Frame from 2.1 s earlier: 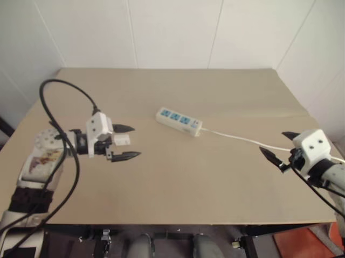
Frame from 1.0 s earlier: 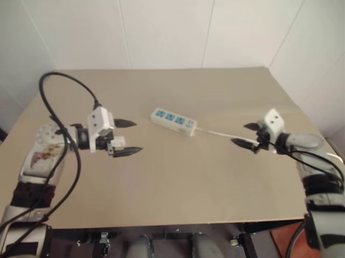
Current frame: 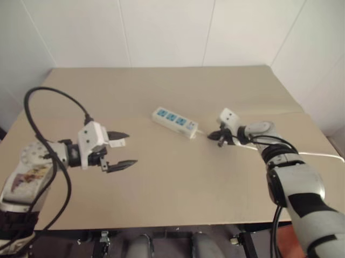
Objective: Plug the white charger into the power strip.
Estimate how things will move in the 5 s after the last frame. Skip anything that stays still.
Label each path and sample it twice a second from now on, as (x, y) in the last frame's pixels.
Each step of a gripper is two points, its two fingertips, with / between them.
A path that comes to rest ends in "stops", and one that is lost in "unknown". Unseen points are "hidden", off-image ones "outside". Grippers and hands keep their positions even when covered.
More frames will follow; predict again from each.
white power strip with blue sockets: (175, 123) (180, 141) (178, 151) (180, 151) (180, 151) (180, 151) (178, 150) (178, 150) (169, 169) (159, 176) (156, 176)
left gripper: (138, 161)/(130, 136) (132, 156)/(124, 132) (132, 154)/(126, 129) (133, 152)/(127, 128) (133, 152)/(128, 129) (130, 155)/(124, 130) (130, 153)/(124, 128) (131, 153)/(125, 128) (142, 131)/(142, 107) (124, 143)/(128, 126) (118, 148)/(121, 133)
right gripper: (207, 137)/(209, 135) (214, 159)/(216, 156) (212, 168)/(216, 160) (207, 164)/(217, 148) (198, 161)/(210, 145) (189, 166)/(200, 151) (187, 167)/(200, 153) (186, 166)/(199, 152) (187, 181)/(193, 161) (179, 188)/(183, 166) (176, 187)/(180, 165)

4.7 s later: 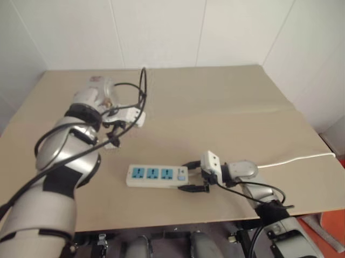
white charger: (112, 144) (111, 144) (111, 144) (111, 144) (125, 145) (142, 146) (155, 156) (159, 161) (162, 166) (164, 169) (165, 170)
left gripper: (119, 147)/(123, 132) (117, 149)/(120, 134) (114, 151)/(117, 137) (115, 152)/(117, 140) (130, 149)/(131, 139) (148, 146)/(148, 137) (161, 155)/(161, 146) (163, 160)/(164, 152) (166, 166)/(167, 157) (168, 168)/(169, 160) (169, 170)/(171, 162)

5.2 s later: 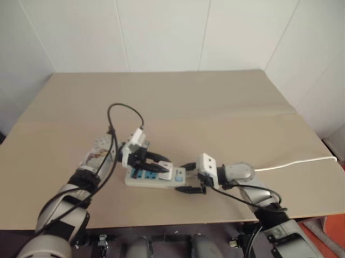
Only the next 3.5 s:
white charger: (165, 171) (165, 174) (165, 175) (163, 177) (162, 178) (166, 178) (168, 177) (168, 176)
left gripper: (169, 171)/(171, 162) (169, 175)/(171, 166) (170, 177)/(171, 168) (163, 187)/(164, 169) (150, 196)/(156, 171) (117, 185)/(120, 159) (113, 178)/(114, 153) (114, 166)/(114, 142)
right gripper: (175, 189)/(180, 167) (175, 189)/(180, 168) (176, 190)/(181, 169) (174, 191)/(178, 170) (174, 192)/(177, 170) (200, 188)/(201, 164) (211, 186)/(210, 161) (209, 174)/(208, 150)

